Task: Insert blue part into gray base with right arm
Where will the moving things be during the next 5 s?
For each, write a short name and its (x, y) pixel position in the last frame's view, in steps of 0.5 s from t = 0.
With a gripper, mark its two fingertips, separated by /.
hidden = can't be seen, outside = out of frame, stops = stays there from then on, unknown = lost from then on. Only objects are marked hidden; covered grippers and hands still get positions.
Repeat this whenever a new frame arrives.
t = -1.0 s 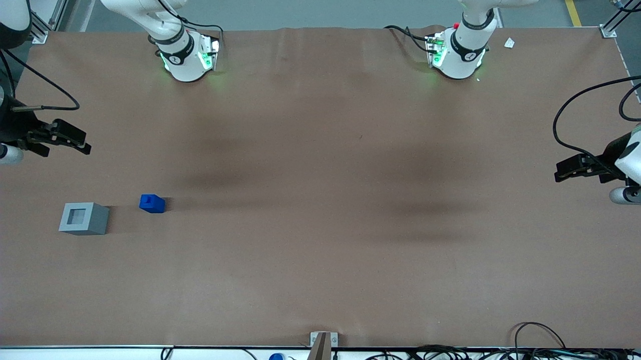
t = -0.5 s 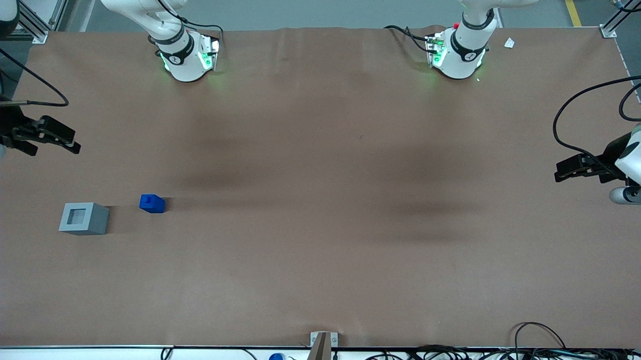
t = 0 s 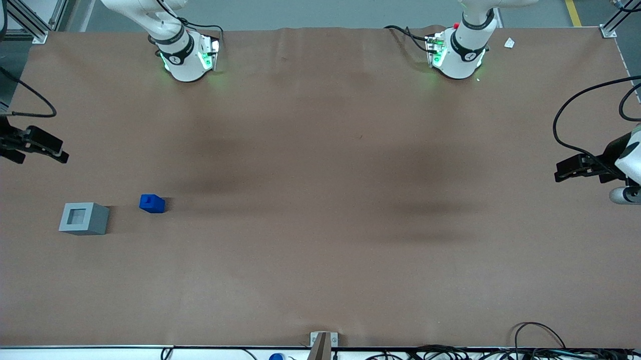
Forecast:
blue part: (152, 204) (152, 204) (152, 204) (152, 204) (152, 204) (152, 204) (152, 204) (148, 207) (127, 211) (99, 210) (78, 205)
gripper: (27, 160)/(66, 159) (51, 190)/(87, 190) (102, 215)/(132, 216) (121, 211)/(148, 212) (131, 203)/(156, 204) (137, 204)/(158, 204) (141, 203)/(157, 204) (139, 204)/(153, 205) (121, 210)/(135, 211) (74, 211)/(90, 212) (63, 204)/(79, 205)

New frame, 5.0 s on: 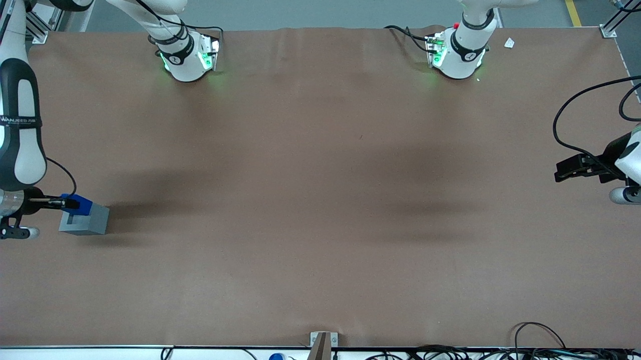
gripper: (63, 204)/(78, 205) (61, 205)/(76, 206) (57, 207)/(73, 207) (57, 211)/(72, 211) (56, 213)/(72, 213) (58, 214)/(73, 214) (54, 215)/(79, 215) (31, 218)/(63, 217) (10, 188)/(49, 187) (47, 149)/(87, 148) (57, 126)/(95, 123)

